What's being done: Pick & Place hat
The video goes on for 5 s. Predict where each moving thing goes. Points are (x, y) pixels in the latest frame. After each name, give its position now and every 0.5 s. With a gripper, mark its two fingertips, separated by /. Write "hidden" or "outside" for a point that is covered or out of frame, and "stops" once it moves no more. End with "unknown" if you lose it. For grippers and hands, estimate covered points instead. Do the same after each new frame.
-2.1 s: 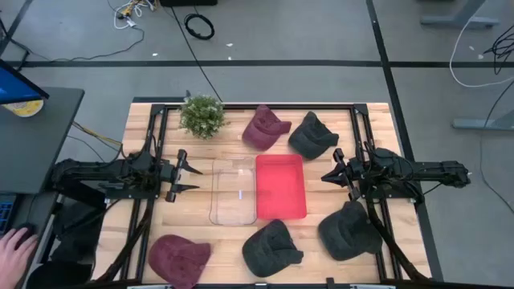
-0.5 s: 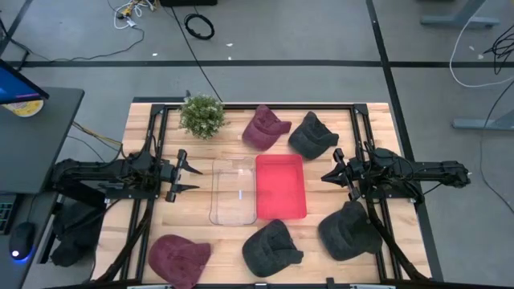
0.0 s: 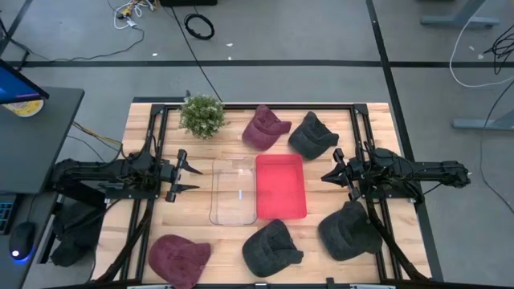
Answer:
robot's right gripper: (322, 180)/(322, 178) (322, 180)/(322, 178) (322, 180)/(322, 178) (322, 180)/(322, 178) (322, 180)/(322, 178) (322, 180)/(322, 178) (322, 180)/(322, 178) (334, 171)/(334, 169) (393, 155)/(393, 153) (425, 153)/(424, 151) (430, 134)/(429, 132)

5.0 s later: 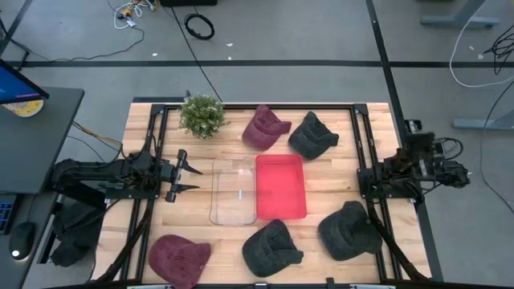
robot's right gripper: (430, 134)/(429, 132) (420, 131)/(420, 130) (391, 130)/(390, 129) (377, 140)/(376, 138) (357, 142)/(356, 140) (349, 152)/(348, 150) (353, 177)/(352, 175) (352, 200)/(351, 198) (354, 222)/(353, 219) (344, 225)/(343, 222) (339, 229)/(339, 227)

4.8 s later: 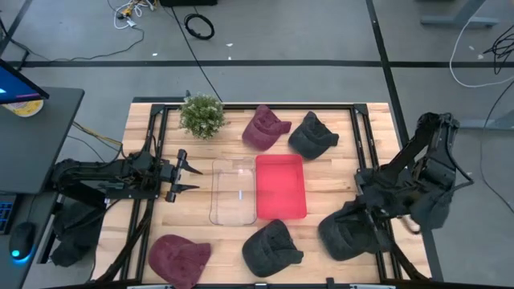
robot's right gripper: (336, 221)/(336, 219) (344, 229)/(344, 228) (346, 237)/(346, 235) (353, 236)/(353, 235) (354, 245)/(355, 243) (338, 286)/(338, 285) (337, 286)/(336, 284) (336, 239)/(337, 237) (333, 243)/(334, 242) (334, 242)/(334, 241) (335, 239)/(337, 236)

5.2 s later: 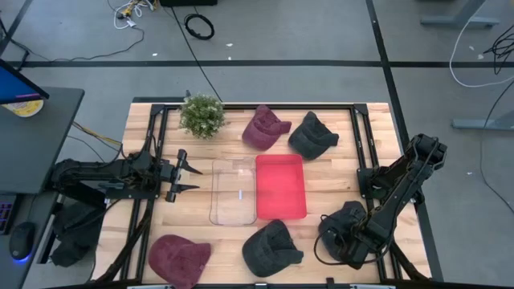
black corduroy cap: (349, 231) (350, 231) (351, 230) (348, 228) (327, 213) (297, 189) (282, 189) (281, 187) (280, 188) stops
robot's right gripper: (337, 240)/(340, 233) (340, 238)/(347, 228) (343, 242)/(350, 233) (352, 238)/(352, 238) (335, 221)/(335, 221) (303, 197)/(303, 197) (291, 194)/(291, 194) (291, 191)/(291, 191) (290, 191)/(289, 189) (290, 193)/(288, 187) (298, 179)/(298, 173)

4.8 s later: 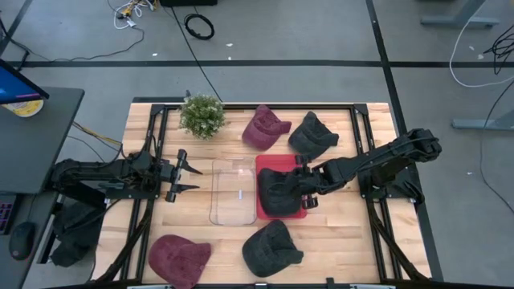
black corduroy cap: (312, 137) (312, 137) (312, 137) (312, 137) (312, 137) (312, 137) (312, 137) (312, 137) (311, 139) (306, 150) (301, 160)
robot's right gripper: (295, 183)/(294, 177) (293, 178)/(293, 174) (294, 180)/(294, 176) (293, 180)/(293, 176) (294, 164)/(295, 160) (301, 145)/(302, 143) (308, 136)/(313, 130) (306, 137)/(313, 130) (308, 136)/(309, 135) (310, 136)/(310, 136) (307, 154)/(307, 154)

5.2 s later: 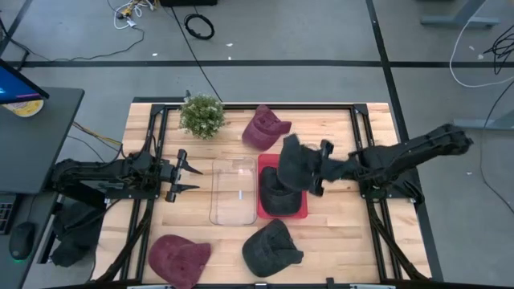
black corduroy cap: (299, 164) (292, 175) (285, 186) (281, 190) stops
robot's right gripper: (301, 165)/(301, 165) (287, 189)/(287, 189) (284, 194)/(284, 193) (282, 195)/(282, 195) (279, 195)/(279, 195) (278, 198)/(278, 194) (279, 203)/(280, 194) (280, 216)/(281, 208) (280, 234)/(281, 227) (276, 243)/(277, 237) (272, 249)/(274, 243)

